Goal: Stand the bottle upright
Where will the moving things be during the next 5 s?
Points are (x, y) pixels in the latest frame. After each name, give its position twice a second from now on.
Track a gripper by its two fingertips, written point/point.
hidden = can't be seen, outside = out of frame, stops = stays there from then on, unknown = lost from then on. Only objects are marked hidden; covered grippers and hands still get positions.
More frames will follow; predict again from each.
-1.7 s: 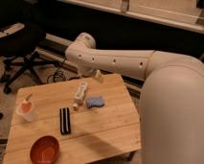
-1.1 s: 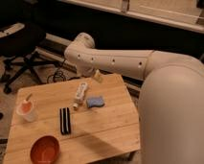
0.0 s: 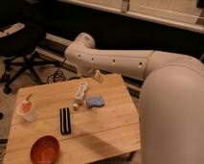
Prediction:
robot's right gripper: (98, 81)/(78, 75) (98, 81)/(78, 75) (98, 81)/(78, 75) (98, 81)/(78, 75) (89, 88)/(68, 83) (86, 99)/(64, 95) (83, 105)/(62, 102) (83, 106)/(63, 103) (81, 108)/(64, 105) (79, 106)/(68, 104) (80, 107)/(68, 105)

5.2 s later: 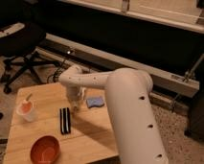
clear plastic bottle with white cap: (80, 95) (81, 95) (81, 95) (81, 95) (80, 95) (81, 95) (81, 94) (79, 95) (77, 98) (75, 100) (72, 101)
robot's right gripper: (80, 107)/(68, 105) (79, 108)/(67, 106) (78, 108)/(66, 107) (79, 108)/(67, 106) (77, 108)/(70, 107) (78, 107)/(71, 107) (77, 104)/(70, 103) (75, 104)/(67, 103) (74, 106)/(65, 106) (77, 107)/(68, 108) (77, 107)/(68, 108)

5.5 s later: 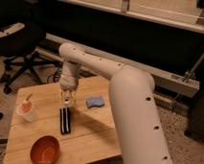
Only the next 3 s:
clear plastic bottle with white cap: (69, 102) (73, 101) (76, 102) (75, 104) (76, 107) (75, 109) (74, 109)
robot's right gripper: (69, 107)/(60, 106) (68, 103)/(60, 99) (73, 104)/(65, 101) (71, 105)/(63, 101) (73, 107)/(64, 103) (81, 109)/(59, 101) (82, 109)/(59, 100)

